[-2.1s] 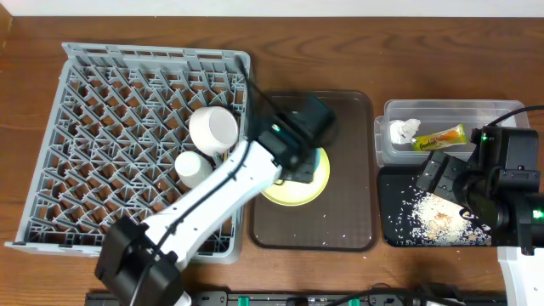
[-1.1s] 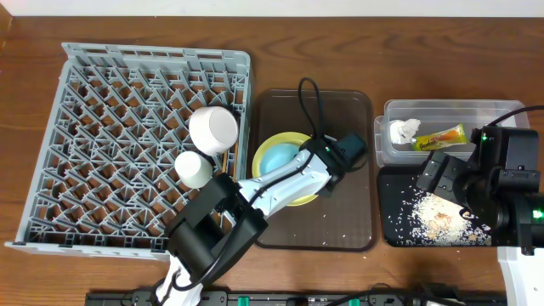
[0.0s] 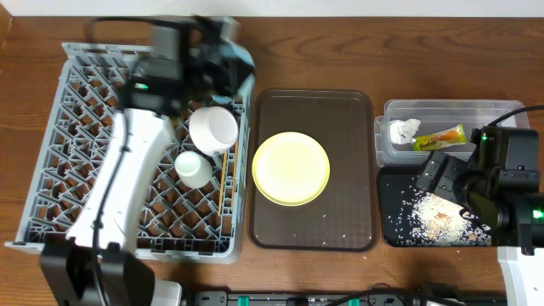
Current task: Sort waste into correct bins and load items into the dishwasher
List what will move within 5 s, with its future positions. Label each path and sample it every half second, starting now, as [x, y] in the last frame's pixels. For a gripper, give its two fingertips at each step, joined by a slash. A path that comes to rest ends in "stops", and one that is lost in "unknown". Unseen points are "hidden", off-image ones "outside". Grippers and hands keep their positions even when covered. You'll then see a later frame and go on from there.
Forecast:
light blue bowl: [232, 73] [238, 48] [229, 67] [221, 70] [215, 66] [217, 71] stops
robot's left gripper: [248, 63]/[250, 63] [242, 43]/[242, 43] [231, 54]/[231, 53] [210, 58]/[207, 44] [208, 66]/[204, 49] [204, 71]/[198, 50] [205, 79]/[197, 53] [195, 77]/[185, 48] [172, 45]/[170, 15] [185, 48]/[230, 39] [196, 55]/[231, 52]

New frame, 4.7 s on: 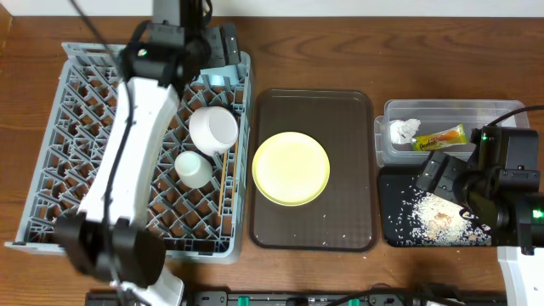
light blue bowl: [214, 71] [214, 71] [214, 71] [215, 81] [216, 88] stops
robot's left gripper: [186, 46]/[231, 40] [209, 55]/[221, 55] [213, 56]/[214, 56] [211, 53]/[212, 53] [205, 83]/[206, 83] [210, 101]/[245, 104] [281, 159]/[316, 171] [327, 173]/[331, 175] [323, 179]/[325, 179] [297, 153]/[318, 159] [100, 174]/[151, 156]
robot's right gripper: [423, 166]/[470, 186] [423, 166]/[470, 186] [423, 166]/[470, 186] [423, 166]/[470, 186] [423, 166]/[470, 186] [423, 166]/[470, 186] [423, 166]/[470, 186] [423, 166]/[470, 186] [423, 166]/[470, 186] [423, 166]/[470, 186] [420, 131]/[461, 151]

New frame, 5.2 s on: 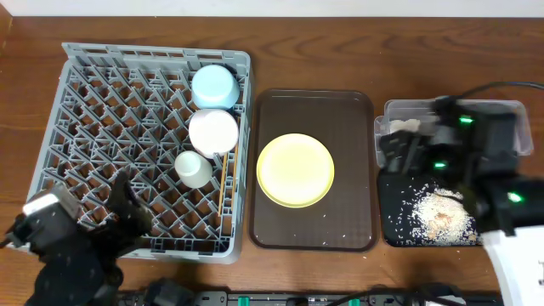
yellow plate: [295, 170] [295, 170] [295, 170] [293, 116] [292, 63] [228, 67] [179, 80] [166, 84] [162, 86] [157, 90] [155, 93]
robot's left gripper: [72, 198]/[122, 176] [67, 209]/[123, 185] stops
robot's right gripper: [380, 141]/[405, 146] [273, 191]/[297, 179] [264, 192]/[275, 183] [286, 182]/[286, 182] [285, 77]/[285, 77] [222, 64]/[222, 64] [190, 97]/[190, 97] [155, 69]/[155, 69] [143, 61]/[143, 61] [151, 78]/[157, 80] [146, 77]/[165, 85]

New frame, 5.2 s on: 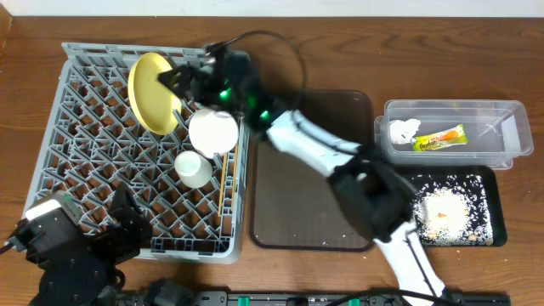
robot's right gripper: [169, 75]/[193, 86] [299, 83]/[342, 81] [372, 141]/[420, 126] [374, 141]/[422, 125] [363, 98]/[414, 77] [420, 145]/[490, 120] [424, 172]/[489, 165] [392, 171]/[442, 160] [381, 181]/[427, 169] stops

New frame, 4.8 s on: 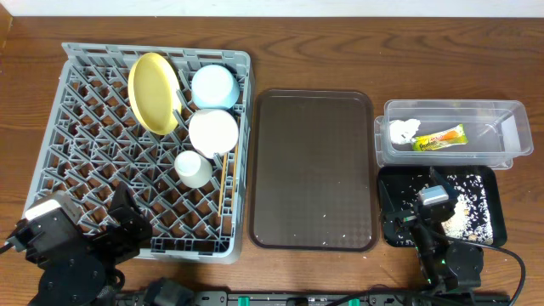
robot's left gripper: [67, 209]/[122, 185] [49, 226]/[102, 194] [88, 200]/[128, 172] [93, 166]/[133, 161] [123, 166]/[157, 157] [140, 179]/[174, 166] [139, 180]/[178, 169] [145, 161]/[194, 165] [158, 171]/[203, 175] stops

